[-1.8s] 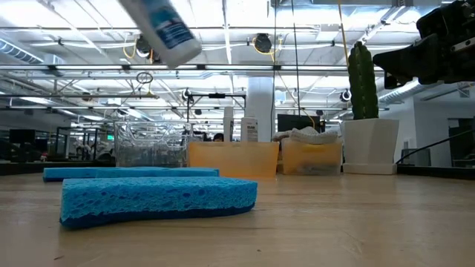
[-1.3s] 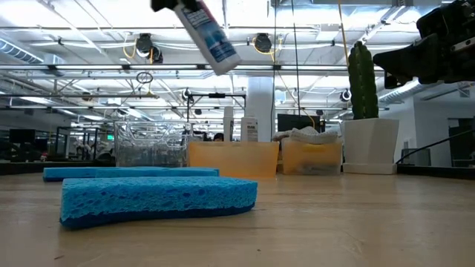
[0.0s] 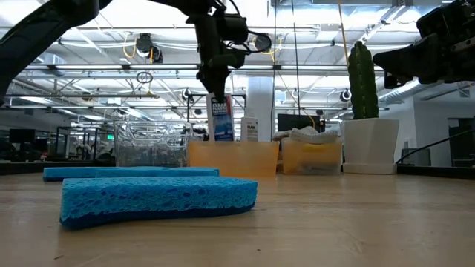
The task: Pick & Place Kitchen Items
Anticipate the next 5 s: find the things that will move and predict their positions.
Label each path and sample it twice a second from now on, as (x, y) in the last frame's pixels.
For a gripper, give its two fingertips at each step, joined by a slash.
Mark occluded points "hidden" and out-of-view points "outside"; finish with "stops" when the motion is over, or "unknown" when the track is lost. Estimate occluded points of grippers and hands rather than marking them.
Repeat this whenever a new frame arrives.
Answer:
white plastic cleaner bottle: (221, 123) (220, 93) (223, 57) (232, 87) (232, 105) (234, 122) (235, 133) (237, 139) stops
robot's left gripper: (221, 102)/(224, 101) (220, 74)/(222, 72) (218, 37)/(220, 33) (231, 72)/(233, 71) (232, 91)/(235, 90) (234, 102)/(237, 102) (236, 116)/(238, 116) (236, 118)/(240, 118) (234, 113)/(239, 115) (232, 91)/(237, 92) (226, 43)/(231, 36)

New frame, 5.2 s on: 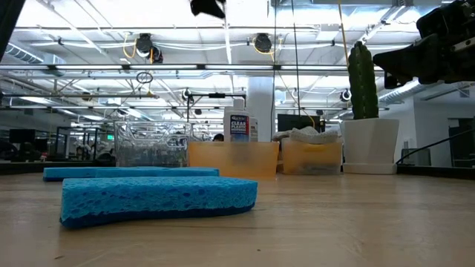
robot's left gripper: (226, 18)/(226, 4) outside outside outside outside outside (218, 10)/outside (175, 81)/(176, 56) (104, 131)/(115, 124) (85, 142)/(100, 138) (77, 165)/(87, 173)

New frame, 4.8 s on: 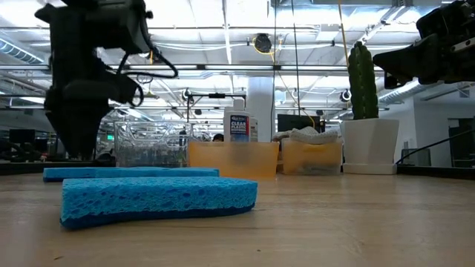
blue sponge: (85, 174) (85, 174) (84, 174) (85, 174) (100, 156) (123, 127) (158, 70) (164, 105) (166, 129) (169, 152) (170, 167)
blue sponge: (136, 177) (136, 177) (136, 177) (139, 177) (147, 177) (157, 177) stops
blue sponge: (187, 177) (187, 177) (187, 177) (190, 177) (198, 177) (210, 177) stops
robot's left gripper: (78, 157)/(91, 160) (79, 173)/(88, 184) (94, 178)/(103, 185) (93, 179)/(101, 184) (107, 165)/(109, 165) (127, 123)/(127, 123) (162, 67)/(163, 67) (173, 100)/(174, 100) (172, 111)/(181, 110) (172, 101)/(188, 98) (187, 50)/(199, 39)

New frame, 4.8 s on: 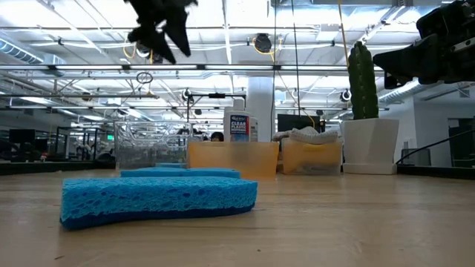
blue sponge: (157, 200) (157, 200) (153, 198) (137, 190) (137, 184) (137, 184) (137, 183) (137, 180) (137, 178) (145, 99) (164, 58)
robot's left gripper: (180, 64)/(193, 57) (198, 33)/(205, 6) (198, 90)/(156, 37) (133, 180)/(106, 168) (155, 157)/(157, 153) (140, 160)/(149, 158) (147, 160)/(153, 160) (139, 190)/(136, 201) (133, 191)/(130, 196) (146, 109)/(147, 104) (170, 52)/(175, 48)

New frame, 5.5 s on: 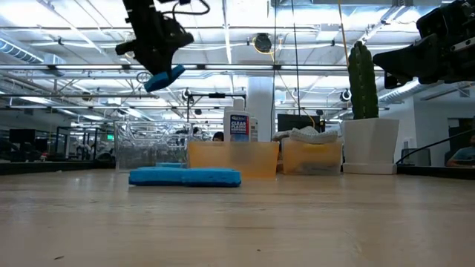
blue sponge: (164, 79) (174, 107) (171, 134) (169, 151) (169, 156) stops
blue sponge: (163, 177) (163, 177) (163, 177) (163, 177) (163, 177) (163, 177) (163, 177) (163, 177) (163, 177) (144, 177) (127, 177)
blue sponge: (212, 177) (212, 177) (212, 177) (212, 177) (212, 177) (212, 177) (212, 177) (212, 177) (213, 177) (198, 176) (184, 178)
robot's left gripper: (167, 82)/(173, 82) (176, 110)/(182, 110) (173, 145)/(178, 147) (172, 152)/(181, 154) (167, 142)/(186, 148) (174, 100)/(192, 102) (176, 72)/(210, 58) (160, 137)/(205, 135) (143, 163)/(189, 159) (139, 178)/(187, 173) (116, 153)/(166, 147)

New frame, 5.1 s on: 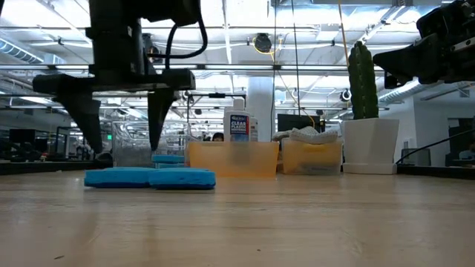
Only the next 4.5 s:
blue sponge: (124, 177) (124, 177) (122, 177) (121, 178) (117, 166) (134, 113) (148, 84) (164, 101) (170, 138) (170, 145)
blue sponge: (182, 179) (182, 179) (188, 179) (192, 179) stops
robot's left gripper: (106, 155)/(158, 151) (107, 157)/(159, 153) (107, 183)/(159, 183) (119, 186)/(166, 184) (126, 178)/(148, 177) (135, 124)/(153, 121) (152, 80)/(165, 76) (168, 99)/(178, 97) (174, 141)/(184, 141) (172, 144)/(192, 142)

